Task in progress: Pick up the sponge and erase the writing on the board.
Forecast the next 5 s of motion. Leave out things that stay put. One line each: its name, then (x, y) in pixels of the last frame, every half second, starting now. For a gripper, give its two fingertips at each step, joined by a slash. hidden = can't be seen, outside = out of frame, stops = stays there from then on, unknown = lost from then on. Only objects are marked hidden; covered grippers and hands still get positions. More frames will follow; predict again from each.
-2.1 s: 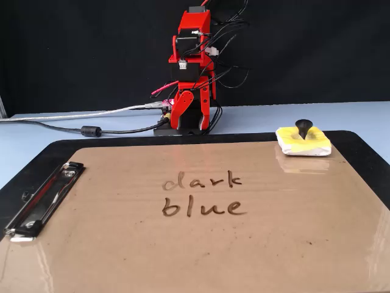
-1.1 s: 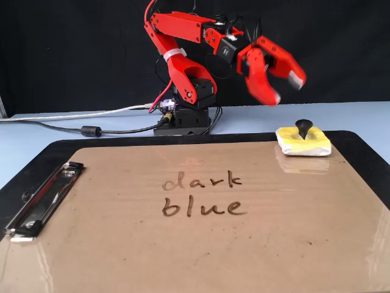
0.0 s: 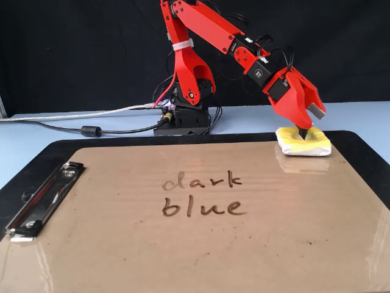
yellow and white sponge with black knob: (303, 140) (304, 140) (301, 141) (297, 142) (293, 143) (260, 157) (220, 174) (193, 181) (186, 173) (178, 164) (174, 160)
red robot gripper: (308, 128)/(322, 117) (307, 139)/(318, 130) (306, 144)/(316, 136) (300, 144)/(310, 137) (295, 145)/(304, 138) (260, 160)/(271, 155) (219, 178)/(231, 177) (190, 185)/(202, 187) (179, 176)/(192, 178) (169, 167)/(181, 169) (163, 163)/(175, 164)

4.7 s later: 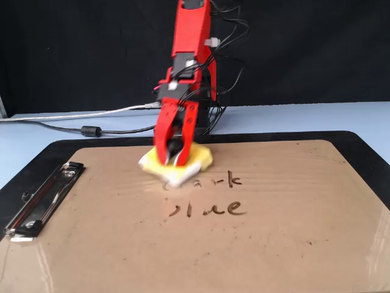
yellow and white sponge with black knob: (175, 161) (173, 159) (171, 157) (172, 153) (180, 160) (191, 165) (177, 187) (174, 178) (201, 187) (217, 182) (220, 162)
red robot gripper: (165, 164)/(177, 165) (162, 162)/(174, 164) (159, 161)/(171, 162) (160, 155)/(172, 157) (168, 164)/(180, 165) (179, 170)/(193, 170) (163, 193)/(178, 194) (160, 181)/(174, 182) (190, 193)/(205, 192) (209, 189)/(224, 187) (214, 169)/(228, 167)

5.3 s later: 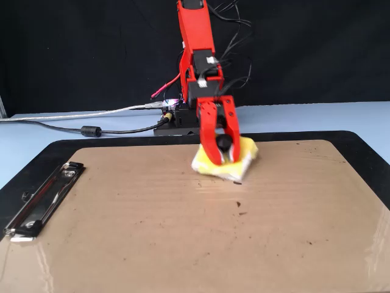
yellow and white sponge with black knob: (225, 156) (226, 152) (220, 157) (194, 153) (188, 153) (174, 163) (197, 165) (229, 165) (313, 144) (308, 143) (308, 141)
red robot gripper: (221, 164)/(234, 162) (222, 157)/(235, 155) (215, 162)/(229, 161) (186, 158)/(199, 158) (179, 157)/(192, 158) (162, 168)/(175, 169) (187, 172)/(200, 171) (223, 173)/(237, 170) (321, 148)/(332, 138) (319, 146)/(330, 137) (300, 137)/(324, 122)

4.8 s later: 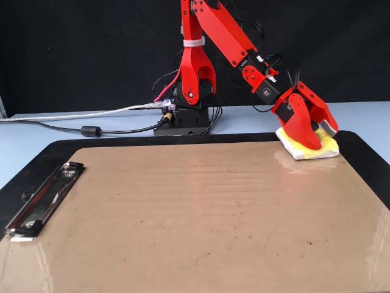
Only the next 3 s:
red robot gripper: (319, 148)/(335, 135) (271, 120)/(308, 102) (190, 146)/(217, 145) (185, 143)/(212, 143) (183, 142)/(210, 142) (182, 140)/(209, 140) (177, 129)/(204, 131)

